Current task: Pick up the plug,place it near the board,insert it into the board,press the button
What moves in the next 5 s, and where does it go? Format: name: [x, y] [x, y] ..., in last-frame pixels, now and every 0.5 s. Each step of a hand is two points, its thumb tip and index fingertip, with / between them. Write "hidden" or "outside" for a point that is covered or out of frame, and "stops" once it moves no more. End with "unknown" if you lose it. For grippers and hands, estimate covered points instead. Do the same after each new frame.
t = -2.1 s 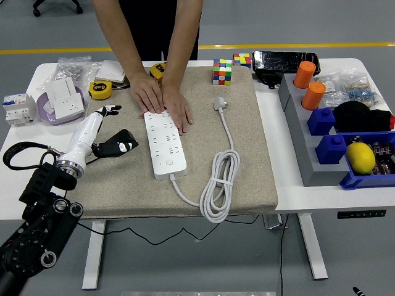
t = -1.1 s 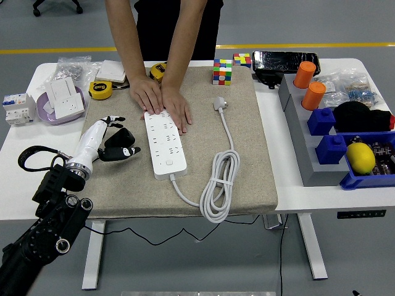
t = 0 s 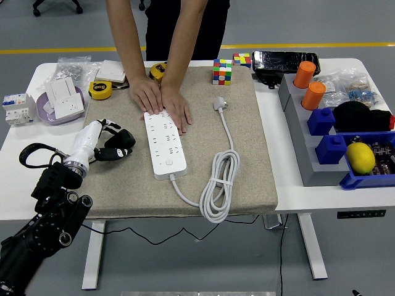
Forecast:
black power adapter plug: [120, 142] [120, 141] [130, 134] [143, 129] [143, 133] [142, 135] stops
left robot hand: [131, 151]/[120, 128] [128, 149]/[118, 131] [139, 143]/[130, 124] [151, 139]/[146, 119] [150, 142]/[147, 122] [148, 145]/[145, 124] [148, 145]/[145, 124] [147, 147]/[145, 125] [144, 148]/[145, 124] [140, 142]/[141, 114] [135, 104]/[116, 87]

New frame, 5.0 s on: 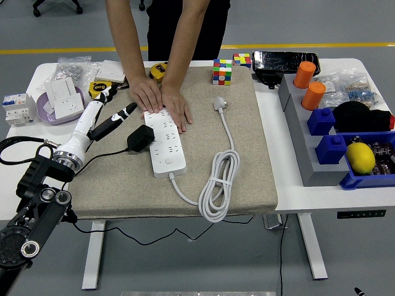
left robot hand: [135, 104]/[116, 87] [136, 123]/[125, 113] [149, 132]/[137, 122] [162, 136]/[150, 123] [174, 144]/[160, 126] [181, 152]/[166, 130] [185, 155]/[169, 130] [188, 154]/[172, 129] [192, 148]/[179, 126] [176, 163]/[172, 143] [164, 171]/[172, 156]

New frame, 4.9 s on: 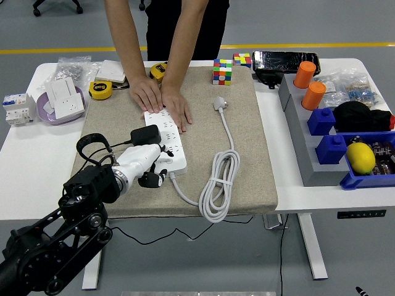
left robot hand: [165, 171]/[172, 155] [162, 172]/[169, 159] [162, 175]/[169, 161] [164, 155]/[171, 145] [171, 144]/[167, 124] [175, 146]/[155, 109] [174, 160]/[163, 123] [166, 172]/[172, 150] [164, 174]/[172, 162] stops

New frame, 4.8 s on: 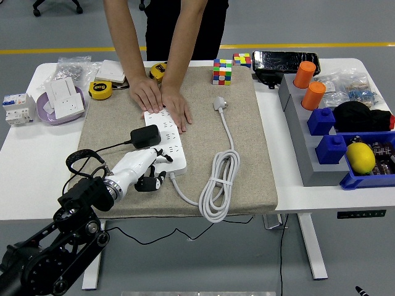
left robot hand: [164, 173]/[172, 161] [163, 172]/[171, 161] [162, 172]/[170, 161] [160, 169]/[168, 158] [151, 148]/[158, 128] [127, 124]/[118, 102] [114, 116]/[95, 93] [107, 115]/[87, 94] [105, 115]/[83, 91] [87, 109]/[74, 93] [82, 110]/[73, 97]
human hand on the left: [157, 92]/[162, 109] [157, 92]/[162, 109] [157, 92]/[162, 109] [157, 92]/[162, 109] [157, 92]/[162, 109] [150, 105]/[155, 120] [151, 121]/[157, 137] [152, 124]/[158, 139] [152, 123]/[158, 139] [151, 123]/[158, 140] [152, 115]/[158, 132]

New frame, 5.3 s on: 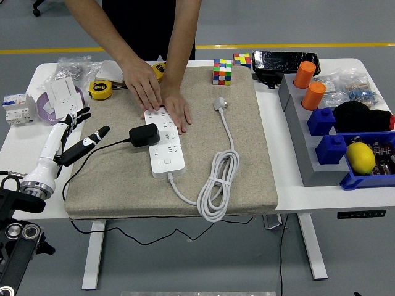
black power adapter plug: [144, 135] [144, 135] [144, 135] [144, 135] [144, 135] [144, 135] [144, 135] [144, 134] [143, 128] [127, 120] [117, 135]
left robot hand: [109, 128]/[89, 109] [138, 149]/[120, 110] [157, 153]/[144, 112] [159, 150]/[147, 115] [157, 147]/[146, 115] [151, 148]/[145, 119] [148, 147]/[143, 123] [149, 146]/[142, 124] [148, 141]/[141, 119] [134, 132]/[124, 110] [124, 146]/[114, 126]

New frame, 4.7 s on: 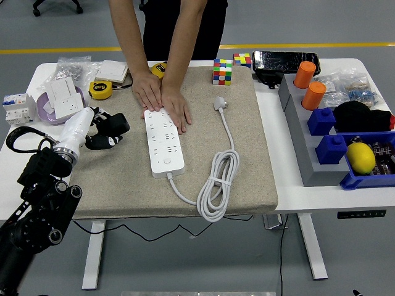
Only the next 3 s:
black power adapter plug: [114, 126] [119, 141] [118, 148] stops
left robot hand: [122, 138]/[110, 117] [126, 152]/[116, 133] [133, 146]/[115, 124] [110, 106]/[110, 97] [52, 81]/[82, 74] [8, 79]/[53, 70] [0, 81]/[48, 74]
human hand on the left: [157, 91]/[160, 107] [157, 91]/[160, 107] [157, 91]/[160, 107] [155, 77]/[159, 92] outside outside outside
human hand on the right: [141, 117]/[180, 133] [141, 117]/[180, 133] [141, 117]/[180, 133] [140, 113]/[182, 132] [194, 53]/[214, 64] outside outside

